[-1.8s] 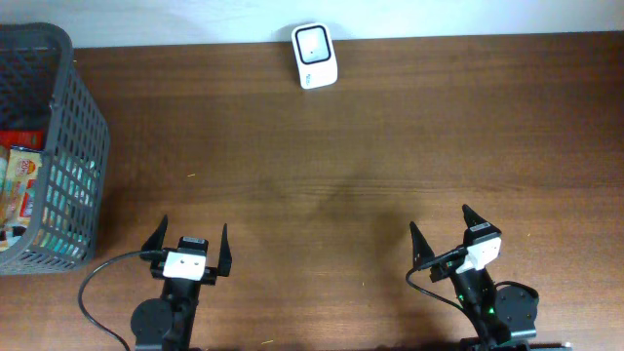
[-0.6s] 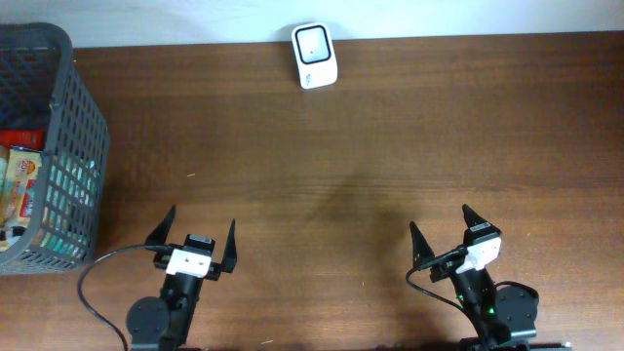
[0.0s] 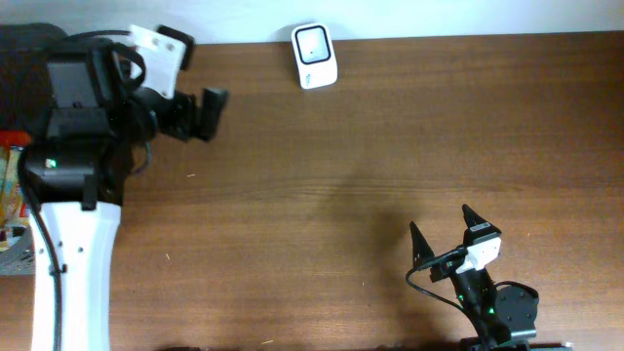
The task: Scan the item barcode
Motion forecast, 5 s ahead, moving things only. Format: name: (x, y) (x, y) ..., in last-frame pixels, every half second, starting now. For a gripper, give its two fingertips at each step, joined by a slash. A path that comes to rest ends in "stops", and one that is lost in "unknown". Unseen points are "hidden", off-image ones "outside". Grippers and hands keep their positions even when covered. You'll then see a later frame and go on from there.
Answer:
teal wipes pouch: hidden (62, 195) (62, 195) (188, 194) (314, 192) stops
yellow snack bag: (26, 197) (26, 197) (26, 197) (26, 197) (26, 197) (27, 197) (28, 197) (28, 197) (77, 88) (229, 158) (263, 182)
left gripper: (191, 41)/(224, 93) (15, 137)/(37, 151) (27, 158)/(25, 200) (144, 116)/(152, 149) (261, 74)/(278, 98) (174, 107)/(181, 137) (87, 141)/(85, 176) (34, 163)/(29, 198) (61, 76)/(72, 113) (232, 120)/(251, 142) outside

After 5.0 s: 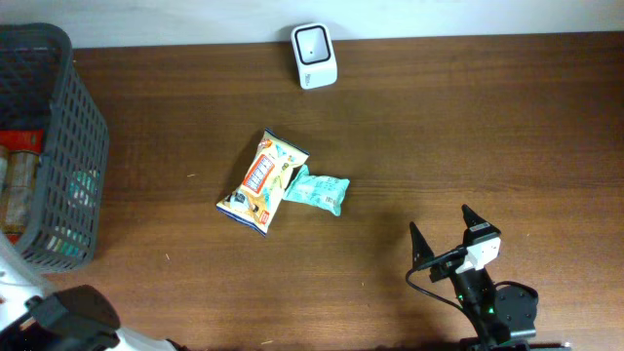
small teal tissue pack: (82, 185) (82, 187) (13, 84) (117, 120) (220, 156) (283, 177) stops
small teal tissue pack: (67, 241) hidden (67, 241) (67, 241) (67, 241) (49, 204) (2, 113) (202, 138) (349, 157) stops
left gripper: outside (49, 171)/(51, 195) outside outside outside (27, 200)/(21, 229) outside outside (226, 98)/(246, 118) (10, 34)/(39, 59) outside

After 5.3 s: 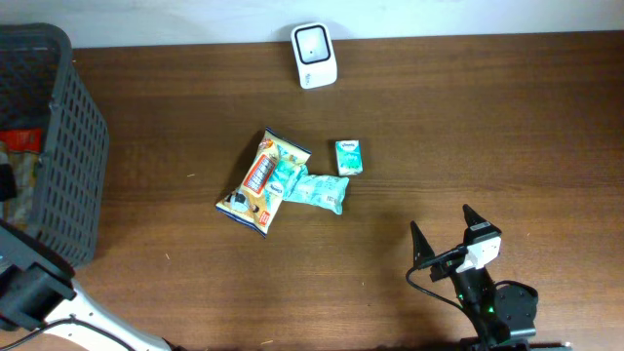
yellow snack bag: (263, 182) (263, 182) (265, 182) (267, 181) (267, 181) (267, 181) (271, 183) (278, 186) stops
small teal tissue pack: (283, 177) (283, 177) (287, 177) (292, 176) (292, 176) (292, 176) (294, 177) (299, 178) stops
white tube with gold cap: (1, 180) (184, 151) (270, 151) (282, 162) (282, 162) (282, 162) (283, 163) stops
orange spaghetti packet: (19, 189) (21, 188) (21, 187) (21, 187) (20, 185) (11, 123) (87, 114) (223, 166) (237, 179) stops
left gripper: (2, 172)/(13, 185) (183, 133)/(193, 151) (214, 73)/(223, 102) (113, 76)/(119, 110) (29, 148)/(36, 172) (11, 105)/(18, 124) (86, 94)/(89, 116) (231, 133)/(230, 160) (252, 116)/(273, 136) (228, 150)/(257, 173) (203, 184)/(240, 210)

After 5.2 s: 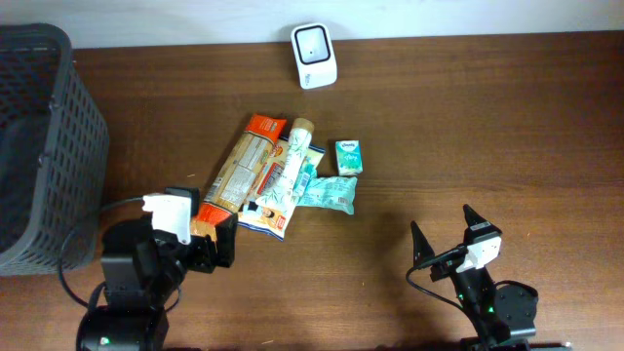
small teal tissue pack: (349, 157) (349, 157) (349, 157) (349, 157) (349, 157) (349, 157) (349, 157) (345, 162) (384, 159) (419, 160) (418, 159)
left gripper: (195, 195)/(234, 222) (182, 206)/(235, 225) (171, 212)/(230, 225) stops
right gripper: (411, 222)/(464, 205) (411, 222)/(464, 205) (411, 222)/(464, 205) (429, 215)/(486, 205) (423, 190)/(476, 169) (392, 163)/(397, 147) (358, 158)/(350, 146) (354, 165)/(349, 158) (393, 160)/(389, 153) (449, 142)/(426, 130) (434, 157)/(415, 150)

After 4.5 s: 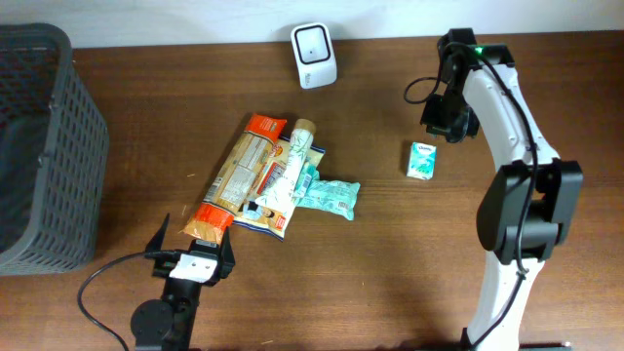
small teal tissue pack: (421, 160) (418, 159) (409, 154) (394, 150) (386, 156) (385, 157) (383, 158) (362, 89) (340, 20) (314, 28) (330, 26)
right gripper: (452, 140)/(428, 129) (433, 158)/(414, 151) (418, 157)/(404, 151) (405, 142)/(388, 136) (392, 150)/(372, 147) (393, 158)/(380, 153) (394, 167)/(388, 160) (366, 101)/(366, 90) (337, 35)/(343, 20) (314, 43)/(321, 30) (337, 49)/(339, 31)

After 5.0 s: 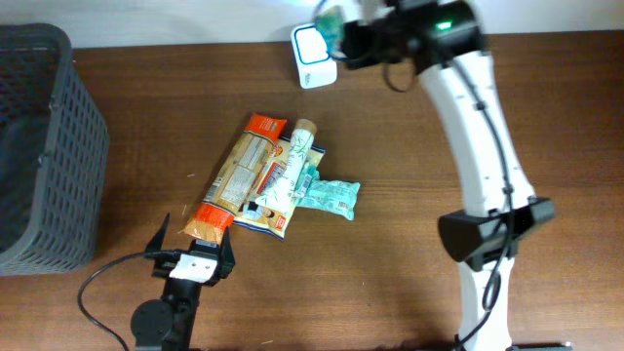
teal wipes pouch: (327, 195) (327, 195) (327, 195) (331, 201) (334, 206) (338, 220) (339, 223) (368, 195) (381, 180) (377, 185) (372, 165)
small teal tissue pack: (330, 26) (421, 120) hidden (467, 163) (467, 163) hidden (467, 163) stops
right gripper: (337, 49)/(339, 31) (429, 131)/(424, 118) (406, 157)/(394, 150) (372, 187)/(354, 185) (343, 169)/(326, 162) (392, 183)/(370, 183) (357, 207)/(345, 206) (386, 185)/(371, 178) (399, 170)/(387, 163) (390, 172)/(382, 168) (387, 152)/(379, 149)

